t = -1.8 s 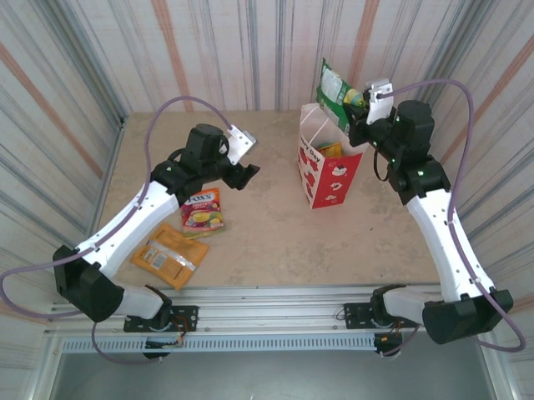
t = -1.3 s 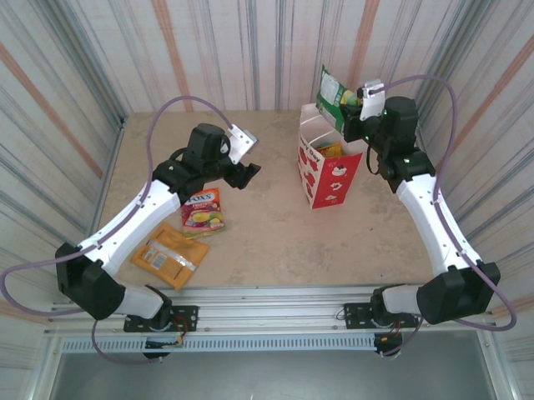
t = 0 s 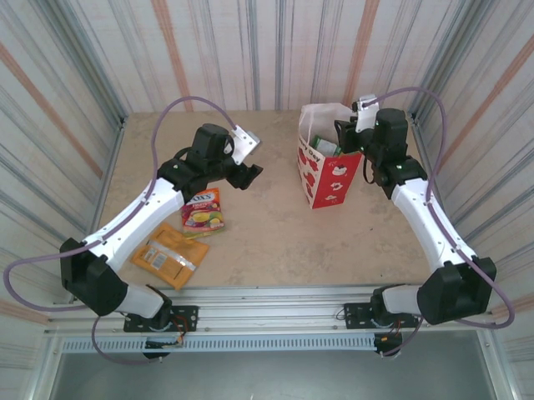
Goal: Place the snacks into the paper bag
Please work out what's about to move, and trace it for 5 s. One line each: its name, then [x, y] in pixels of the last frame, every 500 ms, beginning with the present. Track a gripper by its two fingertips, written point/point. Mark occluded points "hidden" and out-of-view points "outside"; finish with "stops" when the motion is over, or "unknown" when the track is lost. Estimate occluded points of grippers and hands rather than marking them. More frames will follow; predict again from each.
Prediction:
Fox's fruit candy packet: [202, 212] [202, 212] [202, 212] [202, 212] [202, 213] [201, 213] [204, 207] [216, 185] [234, 158] [253, 141] [270, 134]
robot's left gripper: [242, 154]/[261, 170] [232, 161]/[253, 171] [187, 202]/[207, 194] [178, 214]/[193, 204] [181, 219]/[195, 210] [187, 218]/[197, 211] [191, 207]/[192, 206] [199, 188]/[200, 188] [220, 157]/[220, 157] [240, 149]/[241, 150] [245, 144]/[245, 144]
robot's right gripper: [336, 123]/[350, 120] [307, 148]/[321, 141] [242, 198]/[253, 189] [215, 218]/[225, 209] [210, 222]/[217, 215] [214, 227]/[219, 222] [212, 225]/[220, 218] [226, 194]/[238, 185] [258, 173]/[274, 162] [268, 157]/[280, 146] [272, 152]/[274, 148]

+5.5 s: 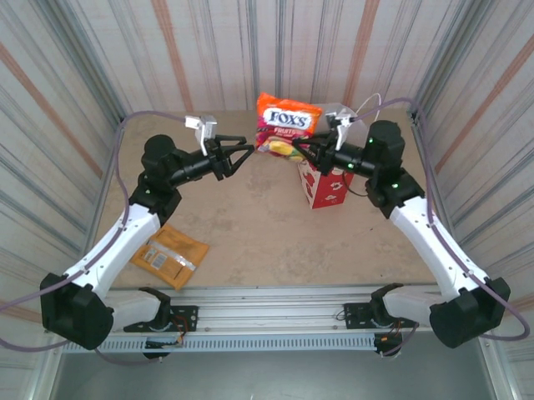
Fox's fruit candy packet: [286, 127] [340, 102] [348, 113] [337, 126] [332, 133] hidden hidden hidden hidden hidden [324, 146]
robot's left gripper: [245, 140]/[252, 148] [276, 126]/[288, 131] [303, 127]/[314, 131] [312, 124]/[312, 124] [311, 125]/[311, 125] [312, 126]/[312, 127] [306, 127]/[311, 128] [273, 129]/[291, 135] [204, 175]/[227, 169] [177, 238]/[201, 223] [176, 255]/[199, 238]
robot's right gripper: [294, 143]/[297, 140] [356, 109]/[361, 107] [356, 122]/[361, 122] [342, 132]/[347, 131] [329, 144]/[333, 142] [324, 153]/[329, 152] [335, 134]/[349, 131] [318, 138]/[333, 133] [272, 176]/[285, 167] [248, 196]/[260, 188] [243, 200]/[254, 193]

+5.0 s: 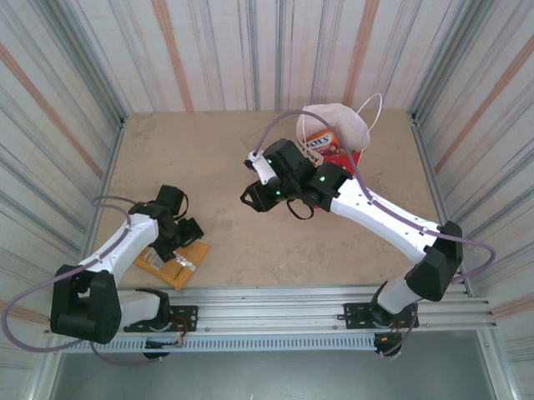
orange snack packet with silver seam: [171, 256] [184, 250] [219, 231] [220, 232] [220, 232] [218, 232] [220, 230] [228, 222] [237, 209] [254, 193] [275, 185]
robot's left gripper: [176, 255]/[199, 238] [194, 249]/[217, 235] [235, 221]/[258, 211] [197, 231]/[217, 218] [189, 251]/[207, 237] [197, 251]/[211, 239] [203, 244]/[210, 238] [211, 230]/[211, 230] [223, 214]/[223, 214] [235, 204]/[235, 204] [252, 194]/[252, 194]
robot's right gripper: [243, 200]/[254, 193] [244, 201]/[256, 193] [249, 200]/[261, 193] [246, 208]/[257, 202] [237, 226]/[245, 222] [237, 237]/[244, 233] [236, 237]/[244, 234] [240, 209]/[249, 204] [258, 197]/[270, 191] [279, 186]/[295, 174] [281, 196]/[288, 182]

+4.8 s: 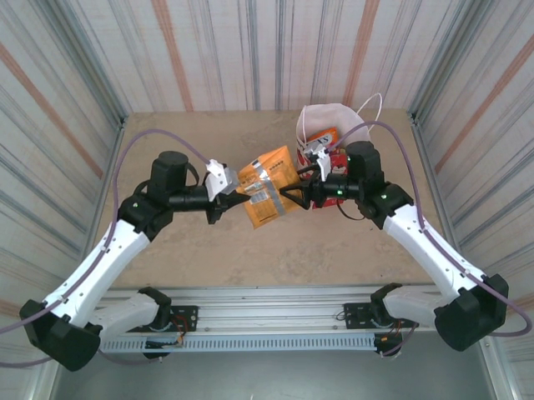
orange snack packet with silver seam: [270, 186] [283, 183] [320, 145] [327, 136] [333, 128] [337, 131] [333, 139] [329, 146] [330, 143] [329, 147] [327, 149]
robot's left gripper: [248, 198]/[248, 198] [256, 187]/[256, 187] [270, 147]/[278, 163] [293, 123]/[304, 131] [311, 128]/[311, 128] [308, 130]/[308, 130] [312, 132]/[312, 132] stops
robot's right gripper: [281, 192]/[292, 177] [289, 188]/[292, 183] [328, 150]/[329, 150] [374, 99]/[375, 99] [340, 119]/[340, 119] [344, 136]/[344, 136] [326, 142]/[326, 141] [317, 149]/[320, 148] [335, 135]/[352, 132] [323, 136]/[330, 134] [331, 148]/[338, 147]

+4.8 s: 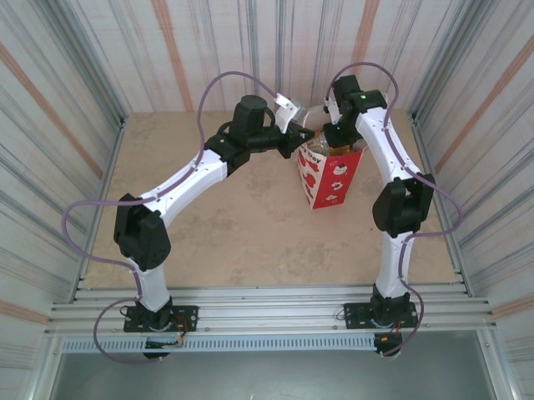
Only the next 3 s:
orange snack packet with silver seam: [328, 149] [325, 150] [293, 162] [279, 165] stops
red and white paper bag: [330, 156] [327, 157] [291, 171] [277, 174] stops
robot's left gripper: [313, 135]/[313, 135] [305, 136]/[305, 137] [262, 139]/[262, 140] [222, 143]/[240, 154] [159, 179]/[191, 178] [167, 198]/[196, 200] [158, 192]/[185, 192]
robot's right gripper: [332, 145]/[338, 143] [322, 142]/[335, 139] [330, 129]/[346, 125] [345, 149]/[361, 149] [356, 172]/[377, 173] [354, 191]/[380, 194] [351, 185]/[377, 186]

